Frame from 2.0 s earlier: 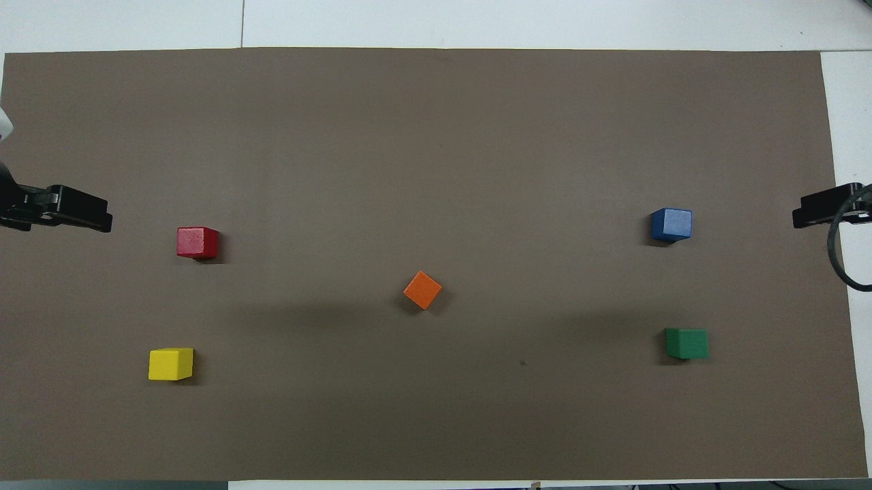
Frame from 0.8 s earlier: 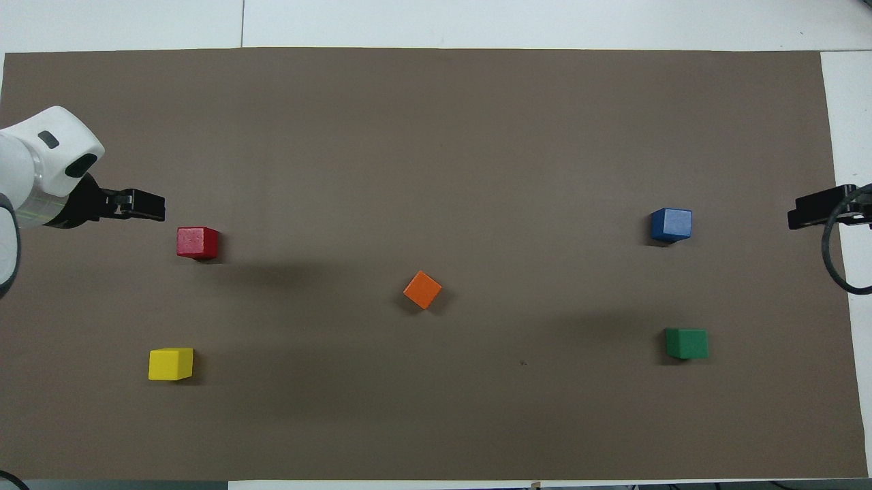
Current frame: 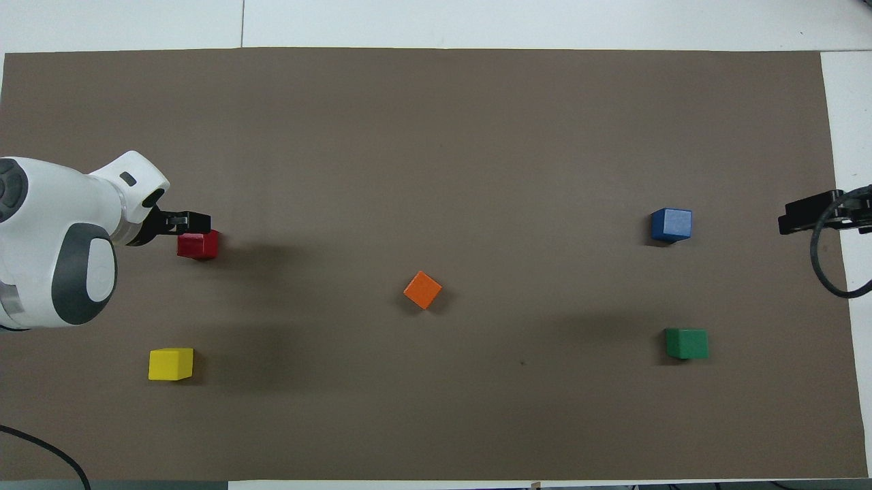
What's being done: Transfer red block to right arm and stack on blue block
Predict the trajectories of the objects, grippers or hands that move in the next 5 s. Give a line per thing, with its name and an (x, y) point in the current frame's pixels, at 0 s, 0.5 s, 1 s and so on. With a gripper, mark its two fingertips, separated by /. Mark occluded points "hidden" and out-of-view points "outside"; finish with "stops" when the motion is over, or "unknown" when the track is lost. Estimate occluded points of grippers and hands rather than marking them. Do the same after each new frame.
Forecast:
red block: (198, 242) (198, 242) (197, 242) (190, 239) (215, 216) (302, 216) (389, 216) (447, 218) (486, 236) (501, 245) (493, 242)
robot's left gripper: (205, 225)/(154, 226) (216, 232)/(167, 234) (225, 235)/(180, 239) (209, 232)/(181, 236) (236, 200)/(214, 223) (301, 188)/(290, 227) (409, 194)/(408, 236) (463, 196)/(471, 237) (507, 220)/(516, 259) (507, 222)/(517, 260) (498, 220)/(508, 257)
robot's right gripper: (861, 225)/(787, 225) (850, 231)/(778, 231) (769, 227)/(716, 231) (665, 221)/(646, 219) (607, 248)/(619, 250) (584, 262)/(624, 261) (546, 252)/(587, 248) (528, 255)/(567, 250) (500, 254)/(533, 248) (485, 252)/(515, 246) (485, 246)/(503, 242)

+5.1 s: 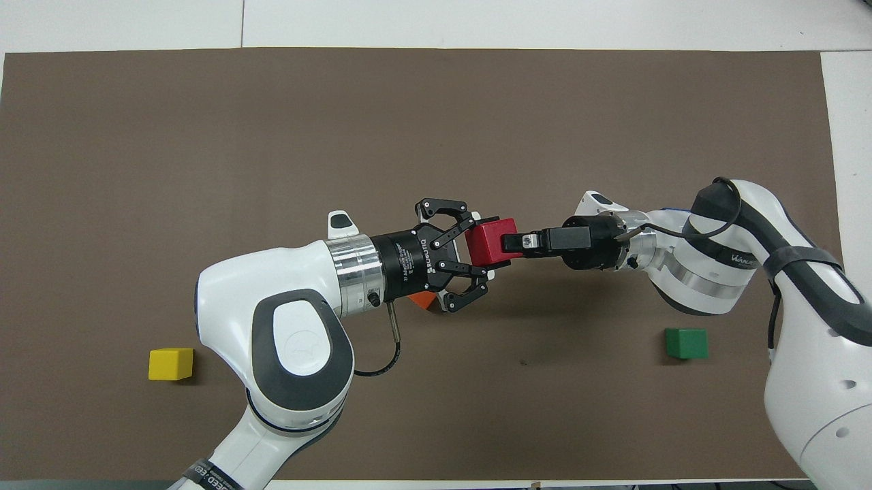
red block: (492, 241) (492, 241) (479, 240) (476, 236) (479, 224) (506, 192) (572, 190) (626, 197) (668, 195) (695, 200) (692, 212)
robot's left gripper: (498, 220)/(508, 257) (498, 220)/(508, 257) (493, 206)/(509, 273) (437, 179)/(452, 245) (350, 188)/(349, 251) (298, 227)/(266, 268) (240, 235)/(192, 255) (168, 245)/(106, 262) (165, 240)/(102, 258) (136, 223)/(70, 231) (156, 222)/(87, 223)
robot's right gripper: (485, 246)/(503, 242) (484, 246)/(503, 242) (471, 245)/(484, 241) (472, 242)/(484, 237) (471, 228)/(481, 221) (501, 199)/(501, 185) (575, 199)/(562, 184) (638, 203)/(612, 195) (688, 197)/(657, 194) (710, 204)/(680, 199) (707, 213)/(678, 209)

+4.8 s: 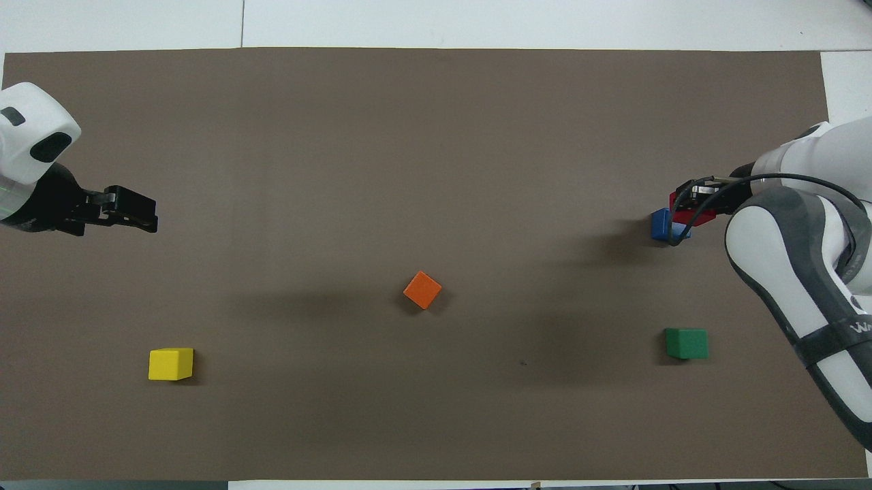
robot's left gripper: (154, 223)/(86, 227) (146, 222)/(77, 224) (152, 223)/(83, 224) (146, 221)/(77, 223) (141, 217)/(72, 222) (128, 204)/(56, 214) (114, 197)/(41, 209) (119, 199)/(46, 210) stops
robot's right gripper: (708, 209)/(678, 204) (706, 222)/(677, 215) (712, 222)/(682, 216) (704, 219)/(675, 215) (702, 217)/(673, 212) (702, 217)/(673, 212) (711, 219)/(661, 212) (716, 212)/(664, 206) (755, 216)/(694, 211) (829, 247)/(754, 241) (845, 232)/(770, 226)

